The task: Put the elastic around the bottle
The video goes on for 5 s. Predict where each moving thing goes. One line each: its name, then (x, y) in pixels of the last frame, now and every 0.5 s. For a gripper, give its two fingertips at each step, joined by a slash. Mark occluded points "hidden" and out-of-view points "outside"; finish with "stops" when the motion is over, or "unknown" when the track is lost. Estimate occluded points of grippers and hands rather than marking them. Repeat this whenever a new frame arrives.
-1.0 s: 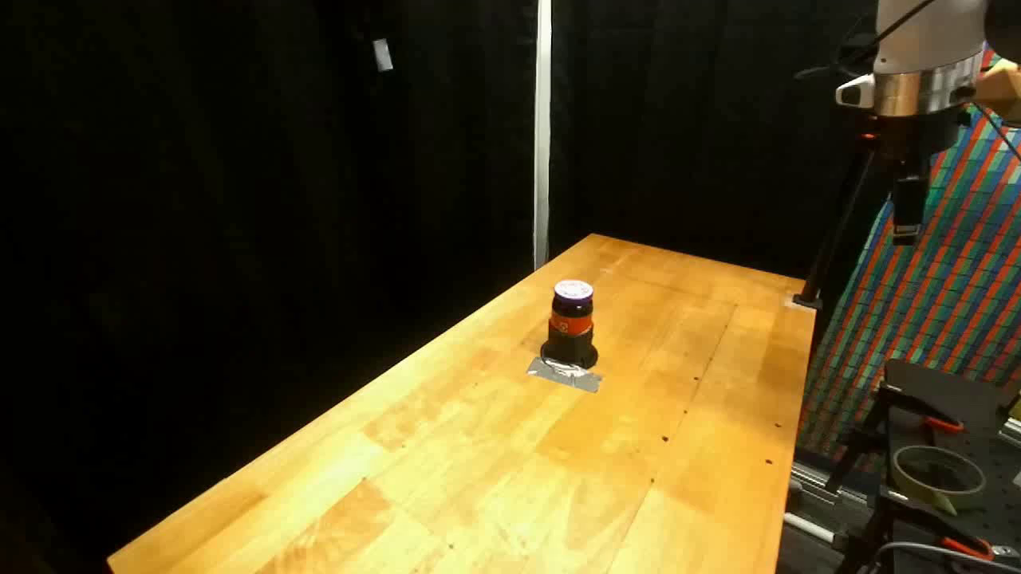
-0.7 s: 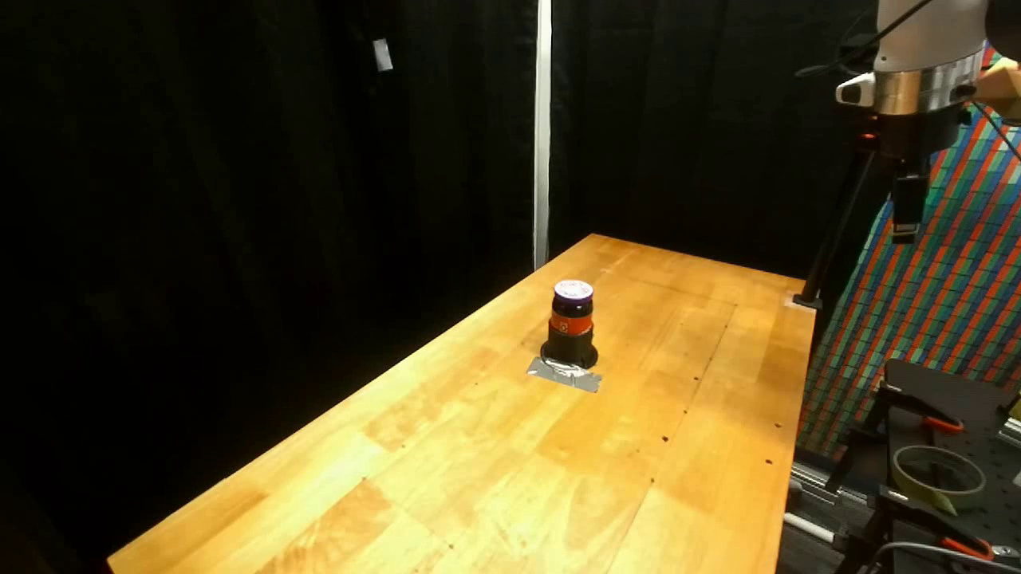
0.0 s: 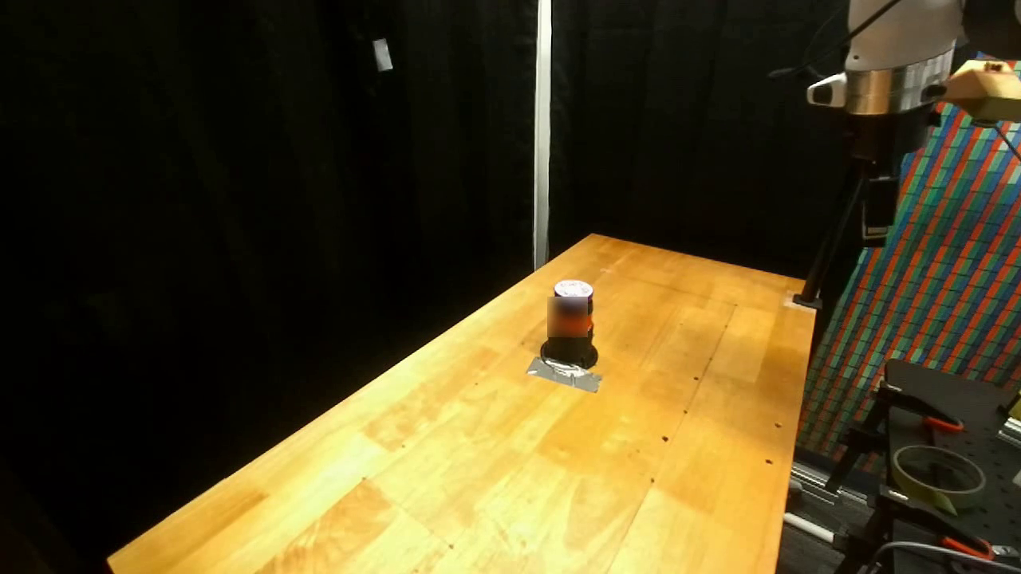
thin elastic band: (876, 236) (743, 247) (598, 252) (559, 271) (565, 290) (575, 294) (587, 297) (584, 305) stops
gripper: (876, 211)/(877, 243) (751, 232)/(745, 263) (613, 245)/(586, 266) (571, 265)/(541, 284) (580, 284)/(552, 302) (591, 295)/(565, 313) (607, 297)/(580, 315) (615, 313)/(596, 328) (608, 318)/(604, 322) (609, 309)/(607, 311) (608, 308)/(607, 310)

